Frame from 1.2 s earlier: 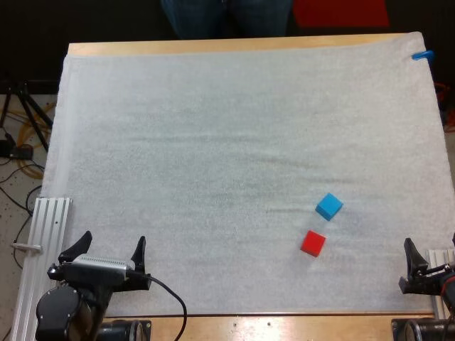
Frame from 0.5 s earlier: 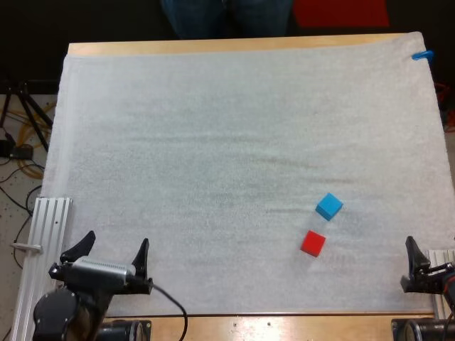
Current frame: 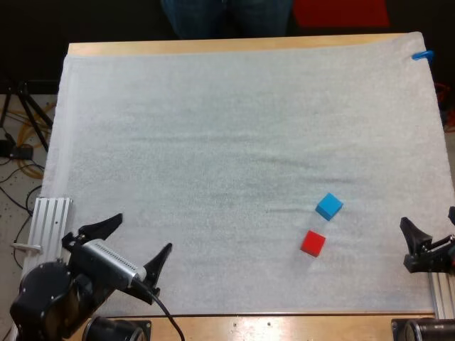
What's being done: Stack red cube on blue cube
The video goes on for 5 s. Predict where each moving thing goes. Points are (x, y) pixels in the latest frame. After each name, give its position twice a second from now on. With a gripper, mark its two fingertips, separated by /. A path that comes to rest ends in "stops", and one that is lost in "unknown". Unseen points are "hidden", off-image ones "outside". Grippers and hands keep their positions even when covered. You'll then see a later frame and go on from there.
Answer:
left gripper: (121, 214)/(171, 244) (164, 227)/(199, 273) (171, 228)/(204, 274) stops
right gripper: (403, 218)/(452, 207) (389, 222)/(434, 205) (350, 230)/(388, 206) (309, 236)/(340, 209) (299, 245)/(328, 217) (300, 254)/(329, 227) (306, 251)/(321, 237) (311, 231)/(326, 217) (317, 206)/(333, 192) (321, 207)/(336, 192) (320, 207)/(338, 190)

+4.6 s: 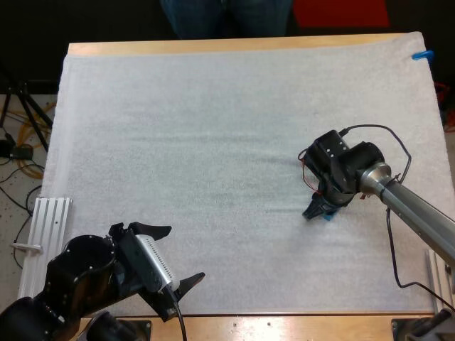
left gripper: (171, 227)/(204, 274) (171, 227)/(204, 274) (171, 227)/(204, 274) (161, 216)/(200, 258) (108, 162)/(161, 182) (82, 158)/(139, 170) (69, 204)/(132, 218) (66, 246)/(131, 259) (76, 261)/(137, 275) (88, 233)/(145, 246) (95, 229)/(149, 241)
right gripper: (321, 207)/(337, 192) (320, 207)/(338, 190) (311, 195)/(341, 170) (309, 179)/(339, 153) (358, 141)/(380, 115) (416, 124)/(454, 105) (430, 174)/(454, 166) (436, 215)/(454, 213) (434, 229)/(454, 227) (427, 219)/(454, 216) (418, 224)/(454, 219)

